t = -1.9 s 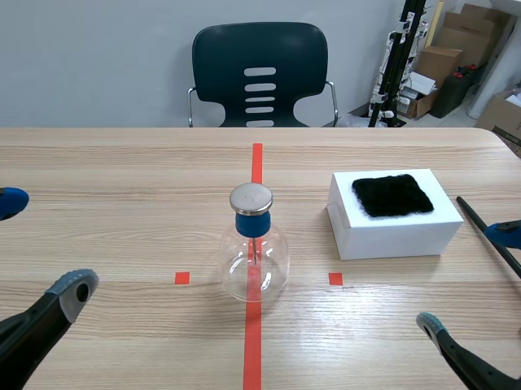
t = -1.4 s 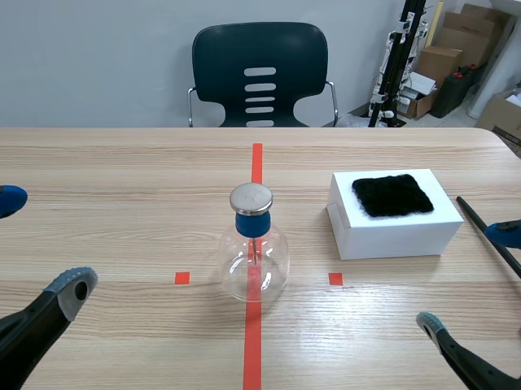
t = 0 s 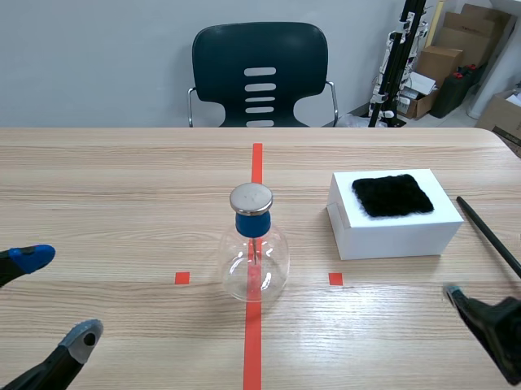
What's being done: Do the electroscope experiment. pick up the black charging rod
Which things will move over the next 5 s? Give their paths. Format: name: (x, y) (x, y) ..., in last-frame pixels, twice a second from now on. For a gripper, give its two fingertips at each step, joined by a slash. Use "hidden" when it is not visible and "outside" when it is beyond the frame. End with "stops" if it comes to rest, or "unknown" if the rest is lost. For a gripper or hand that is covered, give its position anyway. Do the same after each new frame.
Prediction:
left gripper: (52, 252)/(97, 325) (76, 248)/(115, 319) (99, 245)/(133, 314) (116, 240)/(149, 309) (130, 235)/(162, 305) stops
right gripper: (519, 250)/(449, 289) (519, 254)/(464, 277) (519, 258)/(479, 264) (519, 260)/(487, 264) (519, 267)/(494, 269) (519, 289)/(500, 293) (519, 292)/(492, 296) (519, 295)/(493, 300) (519, 297)/(502, 302) (519, 298)/(512, 304) (519, 296)/(519, 303)

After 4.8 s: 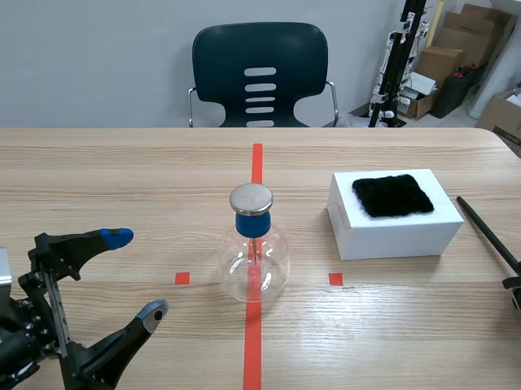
black charging rod: (497, 243) (497, 243) (501, 242) (503, 243) (501, 238) (509, 172) (513, 87) (474, 77) (413, 149) (401, 225) (400, 223)
right gripper: (519, 299)/(518, 305) (519, 292)/(519, 299) (519, 291)/(519, 297) (519, 292)/(519, 299) (519, 286)/(519, 292) outside outside outside outside outside outside

